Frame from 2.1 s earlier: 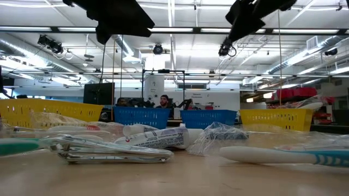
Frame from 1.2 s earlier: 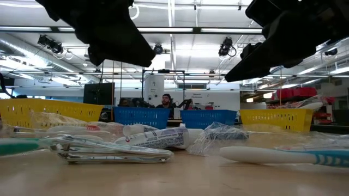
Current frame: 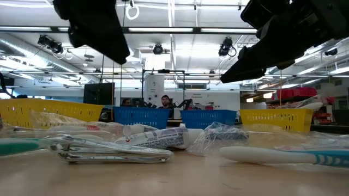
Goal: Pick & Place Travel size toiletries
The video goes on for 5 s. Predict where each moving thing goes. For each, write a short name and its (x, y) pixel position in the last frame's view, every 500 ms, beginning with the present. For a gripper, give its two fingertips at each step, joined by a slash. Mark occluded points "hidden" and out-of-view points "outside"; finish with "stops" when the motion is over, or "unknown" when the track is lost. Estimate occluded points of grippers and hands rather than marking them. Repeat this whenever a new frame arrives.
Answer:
dark disposable razor: (227, 136) (227, 136) (227, 136) (227, 136) (227, 136) (227, 136) (224, 131) (212, 109) (198, 66) (197, 21) (189, 12)
robot's left gripper: (125, 63)/(128, 57) (122, 74)/(129, 69) (124, 75)/(132, 70) (119, 79)/(125, 76) (124, 77)/(130, 74) (129, 74)/(135, 71) (133, 72)/(140, 67) (133, 71)/(142, 66) (141, 57)/(148, 52) (155, 49)/(161, 44) (170, 23)/(173, 14)
robot's right gripper: (232, 71)/(222, 80) (232, 71)/(223, 80) (233, 73)/(224, 83) (232, 88)/(224, 94) (223, 98)/(220, 103) (225, 140)/(223, 138) (225, 141)/(224, 141) (206, 118)/(206, 117) (205, 66)/(205, 67) (203, 23)/(202, 26) (190, 10)/(189, 13)

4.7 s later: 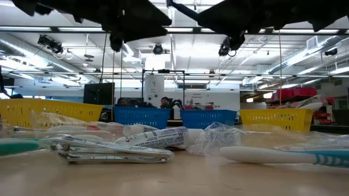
dark disposable razor: (194, 15) (187, 9) (183, 7) (183, 8) (179, 23) (153, 49) (91, 65) (71, 80) (63, 95) hidden hidden
robot's left gripper: (167, 30)/(171, 21) (173, 15)/(176, 5) (182, 4)/outside (182, 4)/outside (179, 20)/(181, 16) (154, 49)/(156, 46) (93, 67)/(95, 64) (63, 91)/(66, 89) (60, 102)/(63, 101) (60, 108)/(63, 108) (53, 111)/(60, 111)
robot's right gripper: (199, 18)/(198, 21) (186, 7)/(185, 11) (184, 8)/(184, 12) (183, 10)/(183, 14) (184, 12)/(182, 26) (202, 39)/(200, 50) (209, 53)/(207, 62) (215, 64)/(211, 71) (216, 66)/(213, 73) stops

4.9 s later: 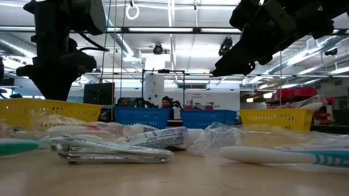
robot's left gripper: (57, 109)/(62, 109) (66, 104)/(73, 103) (119, 63)/(125, 56) (129, 95)/(135, 89) (146, 93)/(154, 88) (136, 118)/(146, 117) (131, 128)/(143, 127) (121, 137)/(132, 137) (103, 104)/(112, 101) (91, 98)/(102, 95) (118, 122)/(129, 120)
robot's right gripper: (216, 67)/(213, 74) (217, 67)/(214, 75) (219, 71)/(216, 79) (222, 71)/(218, 81) (223, 72)/(219, 83) (225, 76)/(221, 85) (227, 78)/(223, 87) (232, 82)/(227, 91) (253, 94)/(244, 102) (249, 89)/(241, 96) (246, 84)/(236, 92)

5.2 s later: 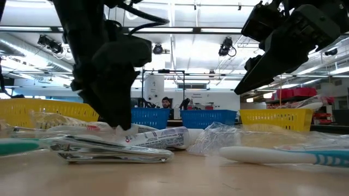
small white toothpaste tube: (142, 131) (140, 131) (138, 120) (139, 109) (141, 104) hidden hidden hidden hidden hidden hidden
robot's left gripper: (119, 130)/(130, 131) (123, 131)/(129, 132) (122, 129)/(126, 129) (127, 79)/(131, 79) (133, 98)/(136, 98) (130, 109)/(133, 110) (129, 94)/(134, 95) (144, 56)/(147, 50) (129, 14)/outside (123, 33)/(125, 15) (130, 70)/(133, 58)
robot's right gripper: (246, 85)/(237, 92) (244, 82)/(235, 90) (244, 82)/(235, 90) (243, 81)/(235, 89) (242, 81)/(235, 89) (244, 82)/(235, 90) (245, 82)/(236, 91) (245, 78)/(235, 89) (244, 77)/(235, 87) (260, 70)/(244, 84) (269, 62)/(245, 79)

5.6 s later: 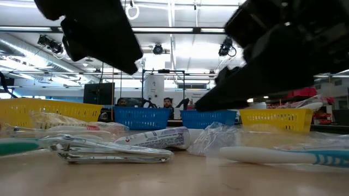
robot's left gripper: (134, 71)/(138, 58) (109, 95)/(111, 90) (102, 112)/(110, 113) (108, 116)/(117, 117) (108, 117)/(117, 118) (117, 116)/(126, 116) (127, 115)/(136, 114) (127, 115)/(136, 113) (129, 108)/(137, 107) (149, 96)/(156, 93) (155, 93)/(163, 89)
robot's right gripper: (217, 97)/(199, 107) (202, 127)/(189, 128) (193, 121)/(184, 120) (246, 83)/(237, 83) (261, 69)/(255, 73) outside outside outside (319, 117)/(318, 118) (206, 79)/(207, 79) (211, 111)/(212, 111)

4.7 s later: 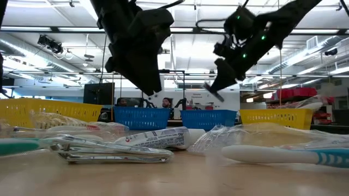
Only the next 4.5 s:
blue and white toothbrush in clear wrapper: (296, 152) (296, 152) (296, 152) (296, 152) (296, 152) (296, 152) (295, 151) (292, 150) (283, 116) (271, 72)
robot's left gripper: (153, 94)/(160, 91) (156, 92)/(164, 89) (157, 91)/(164, 88) (159, 90)/(166, 87) (176, 79)/(184, 75) (178, 78)/(185, 74) (178, 78)/(185, 74) (179, 77)/(186, 73) (180, 76)/(187, 72) (181, 75)/(189, 70)
robot's right gripper: (210, 91)/(210, 91) (212, 115)/(214, 114) (206, 109)/(210, 109) (211, 82)/(212, 85) (268, 62)/(252, 74) (329, 63)/(287, 86) outside/(301, 126) outside/(302, 162) (302, 161)/(298, 160) (267, 72)/(266, 72)

